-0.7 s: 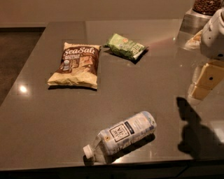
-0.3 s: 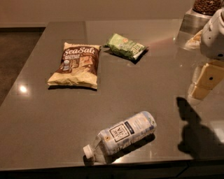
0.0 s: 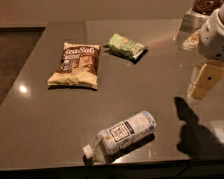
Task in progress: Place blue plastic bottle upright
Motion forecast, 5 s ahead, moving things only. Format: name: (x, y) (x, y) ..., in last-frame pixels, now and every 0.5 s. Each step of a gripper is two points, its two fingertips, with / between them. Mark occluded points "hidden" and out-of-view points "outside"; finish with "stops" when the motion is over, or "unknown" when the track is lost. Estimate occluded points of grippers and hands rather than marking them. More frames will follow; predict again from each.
clear plastic bottle with blue label: (121, 135) (121, 135) (121, 135) (121, 135) (121, 135) (121, 135) (121, 135) (121, 135) (119, 130) (119, 122) (124, 104)
robot gripper with yellow fingers: (190, 101)/(182, 46) (179, 103)/(160, 47) (167, 110)/(138, 57) (158, 120)/(120, 70) (156, 132)/(114, 83) (153, 144)/(111, 94) (143, 155)/(105, 98) (131, 163)/(98, 104) (119, 155)/(99, 113) (111, 140)/(104, 117) (115, 118)/(109, 95)

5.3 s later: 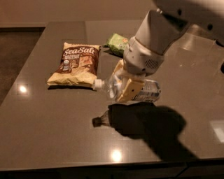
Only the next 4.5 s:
clear plastic bottle with blue label: (128, 89) (132, 75) (136, 70) (140, 64) (145, 63) (149, 65) (149, 67) (149, 68) (148, 70) (147, 69)
robot gripper with yellow fingers: (118, 100)/(113, 78) (122, 83)/(120, 62) (125, 73)/(127, 55) (129, 65)/(135, 49) (135, 63)/(144, 49) (140, 63)/(150, 51) (142, 65)/(153, 53) (141, 67)/(152, 55) (139, 72)/(150, 57) (142, 87)/(154, 50)

